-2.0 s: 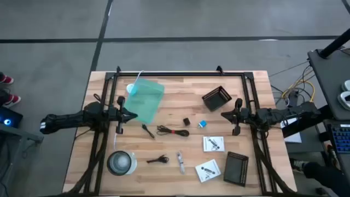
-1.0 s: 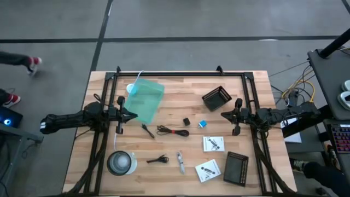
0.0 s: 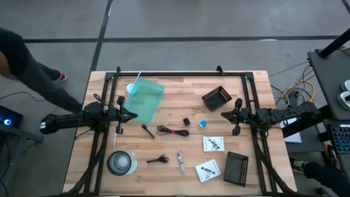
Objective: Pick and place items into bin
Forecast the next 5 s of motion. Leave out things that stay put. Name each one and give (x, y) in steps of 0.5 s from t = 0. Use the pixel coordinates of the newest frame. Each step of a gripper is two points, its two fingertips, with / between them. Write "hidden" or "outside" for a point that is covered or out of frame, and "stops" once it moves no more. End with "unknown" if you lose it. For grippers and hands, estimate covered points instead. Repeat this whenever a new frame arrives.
robot's left gripper: (139, 117)/(139, 117) (139, 116)/(139, 116) (139, 116)/(139, 116) (139, 113)/(139, 116) (140, 103)/(141, 112) (146, 102)/(147, 112) (150, 103)/(150, 112) stops
robot's right gripper: (220, 114)/(220, 114) (220, 114)/(220, 114) (220, 114)/(220, 114) (220, 114)/(220, 113) (219, 114)/(220, 106) (211, 116)/(213, 108) (204, 118)/(205, 110) (204, 124)/(203, 116) (203, 129)/(201, 121) stops

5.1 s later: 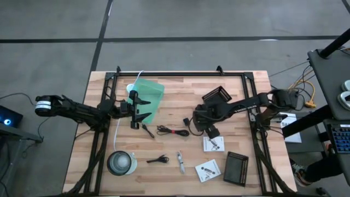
blue and white charger plug: hidden hidden hidden hidden hidden hidden (201, 112) (209, 99) (214, 97) (218, 96) (220, 92)
robot's right gripper: (204, 128)/(200, 121) (204, 128)/(200, 122) (202, 130)/(199, 123) (203, 130)/(200, 124) (203, 129)/(200, 125) (198, 126)/(197, 122) (200, 118)/(200, 113) (208, 101)/(211, 98) (216, 98)/(219, 95) (217, 99)/(220, 97) (220, 95)/(224, 93)

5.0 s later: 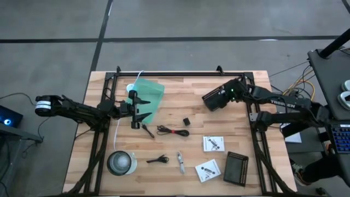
robot's right gripper: (220, 95)/(223, 93) (221, 93)/(224, 90) (220, 95)/(223, 93) (220, 95)/(223, 93) (218, 97)/(221, 95) (218, 98)/(222, 94) (209, 100)/(211, 96) (198, 113)/(201, 109) (190, 119)/(196, 114) (183, 120)/(189, 115) (183, 123)/(189, 118)

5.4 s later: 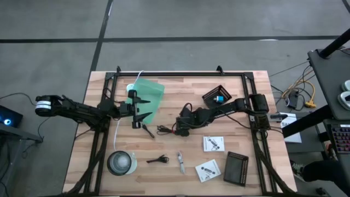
robot's left gripper: (151, 102)/(152, 112) (151, 102)/(152, 112) (151, 102)/(152, 112) (151, 102)/(152, 112) (151, 102)/(152, 112) (151, 102)/(152, 111) (151, 102)/(152, 111) (151, 102)/(152, 111) (151, 102)/(152, 111) (152, 102)/(153, 112) (165, 107)/(165, 116)
robot's right gripper: (185, 123)/(189, 119) (190, 122)/(193, 119) (207, 110)/(210, 107) (212, 106)/(215, 104) (213, 107)/(216, 104) (206, 102)/(209, 100) (209, 103)/(213, 101) (206, 103)/(213, 99) (187, 121)/(188, 114) stops

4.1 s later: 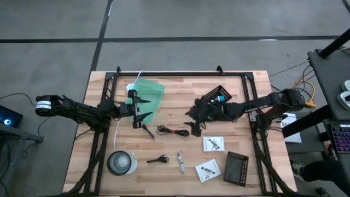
black cable with red strap: (173, 131) (173, 131) (173, 131) (173, 131) (173, 132) (173, 132) (172, 132) (172, 132) (172, 130) (172, 118) (161, 97)
robot's left gripper: (151, 102)/(152, 111) (152, 103)/(153, 112) (168, 108)/(167, 117) (169, 121)/(168, 129) (167, 125)/(166, 133) (166, 126)/(165, 134) (166, 127)/(165, 131) (165, 129)/(165, 131) (166, 130)/(166, 131) (165, 116)/(165, 117) (156, 94)/(156, 96)

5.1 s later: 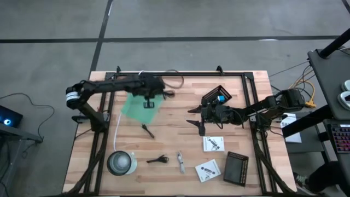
black cable with red strap: (159, 92) (150, 90) (143, 87) (142, 84) (143, 90) (140, 92) (139, 97) stops
robot's left gripper: (152, 91)/(152, 92) (143, 87)/(143, 88) (137, 89)/(137, 90) (137, 88)/(138, 89) (138, 95)/(138, 96) (134, 96)/(136, 97) (134, 93)/(137, 98) (140, 98)/(143, 103) (148, 109)/(148, 116) (154, 128)/(150, 134) (154, 132)/(150, 138)

